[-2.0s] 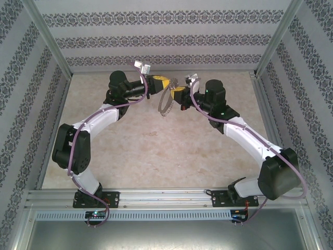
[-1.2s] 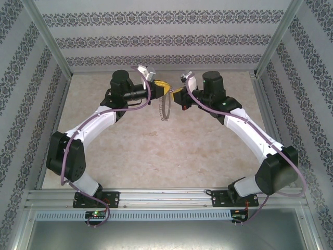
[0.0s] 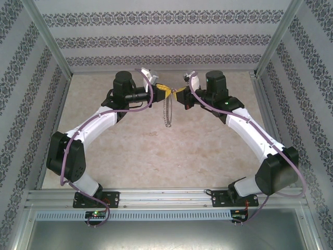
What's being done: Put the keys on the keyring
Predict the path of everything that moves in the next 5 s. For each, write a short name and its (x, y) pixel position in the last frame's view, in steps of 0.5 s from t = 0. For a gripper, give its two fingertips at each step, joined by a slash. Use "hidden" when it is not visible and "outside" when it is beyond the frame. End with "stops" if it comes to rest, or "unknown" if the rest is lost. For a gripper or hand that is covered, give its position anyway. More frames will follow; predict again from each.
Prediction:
metal keyring plate with rings: (168, 108) (171, 107) (171, 106) (170, 107) (170, 108) (171, 107) (171, 107) (171, 105) (172, 102) (173, 98) (171, 94)
robot's left gripper: (170, 91)/(170, 91) (170, 91)/(170, 91) (170, 91)/(170, 91) (170, 91)/(170, 91) (171, 91)/(171, 91) (171, 91)/(171, 91) (171, 92)/(171, 92) (169, 88)/(172, 94) (160, 80)/(170, 90) (150, 79)/(165, 86) (149, 79)/(164, 86)
robot's right gripper: (175, 94)/(175, 94) (175, 94)/(175, 94) (175, 94)/(175, 94) (175, 94)/(175, 94) (174, 96)/(175, 96) (175, 94)/(175, 94) (175, 93)/(175, 93) (178, 92)/(178, 92) (178, 92)/(178, 92) (177, 88)/(177, 88) (174, 80)/(174, 80)

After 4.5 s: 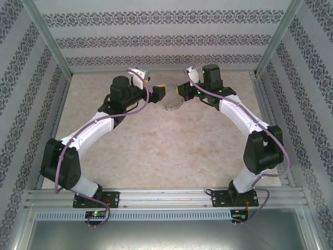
metal keyring plate with rings: (173, 98) (171, 94) (172, 93) (174, 96) (173, 104) (172, 106) stops
key with purple tag: (176, 88) (175, 86) (176, 89) (180, 102) (181, 114) (178, 120) (175, 122) (173, 124) stops
robot's left gripper: (151, 79)/(165, 86) (149, 79)/(164, 86) (149, 80)/(164, 87) (150, 81)/(165, 87) (152, 83)/(166, 88) (152, 84)/(166, 89) (153, 83)/(167, 88) (152, 82)/(166, 87) (137, 95)/(154, 98) (105, 108)/(124, 112) (101, 120)/(120, 122)
robot's right gripper: (177, 89)/(177, 89) (174, 80)/(174, 80) (177, 92)/(178, 92) (181, 101)/(182, 101) (182, 113)/(183, 113) (176, 119)/(178, 119) (168, 127)/(172, 127) (183, 107)/(190, 107) (207, 99)/(223, 102) (221, 106)/(240, 109) (220, 114)/(238, 116)

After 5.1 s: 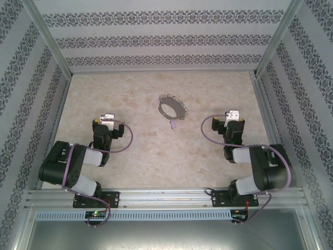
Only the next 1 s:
robot's left gripper: (101, 120)/(119, 122) (99, 113)/(117, 114) (99, 114)/(117, 115)

